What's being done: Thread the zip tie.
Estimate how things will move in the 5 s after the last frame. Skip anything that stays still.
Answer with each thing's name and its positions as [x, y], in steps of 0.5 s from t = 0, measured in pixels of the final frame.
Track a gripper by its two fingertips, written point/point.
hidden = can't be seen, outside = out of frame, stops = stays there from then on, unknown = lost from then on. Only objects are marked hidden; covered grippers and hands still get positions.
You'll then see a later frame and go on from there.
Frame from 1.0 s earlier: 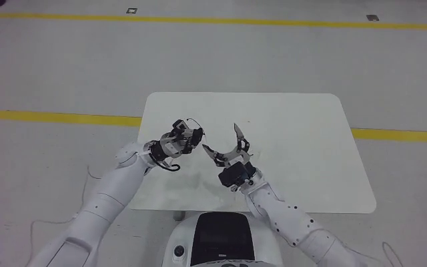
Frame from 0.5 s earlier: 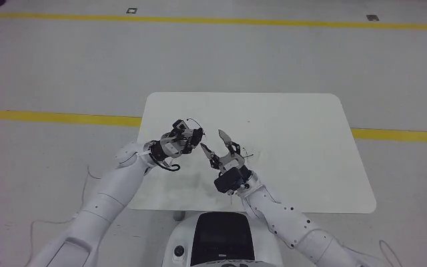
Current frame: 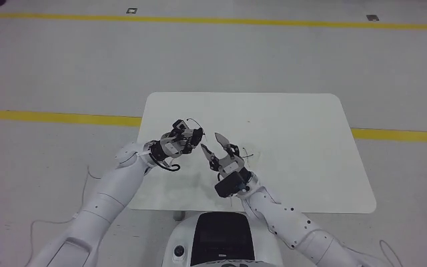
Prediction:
black zip tie: [197, 126] [197, 126] [197, 126] [197, 128] [199, 131] [202, 132] [204, 134] stops
robot's right gripper: [200, 145]/[217, 132] [203, 142]/[214, 134] [202, 141]/[211, 133] [206, 136]/[207, 136] [208, 136]/[208, 135] [211, 136]/[211, 136] [213, 135]/[214, 135] stops

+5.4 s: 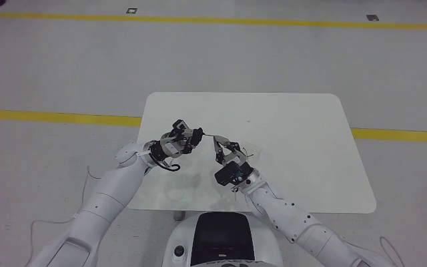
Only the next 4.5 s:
black zip tie: [206, 134] [205, 134] [205, 135] [205, 135] [203, 137] [200, 138] stops
robot's right gripper: [213, 135]/[214, 135] [213, 135]/[213, 135] [212, 136]/[213, 135] [212, 137]/[212, 136] [211, 137]/[212, 137] [201, 150]/[228, 126] [219, 143]/[252, 117] [227, 136]/[262, 114] [245, 127]/[281, 109] [245, 127]/[281, 109]

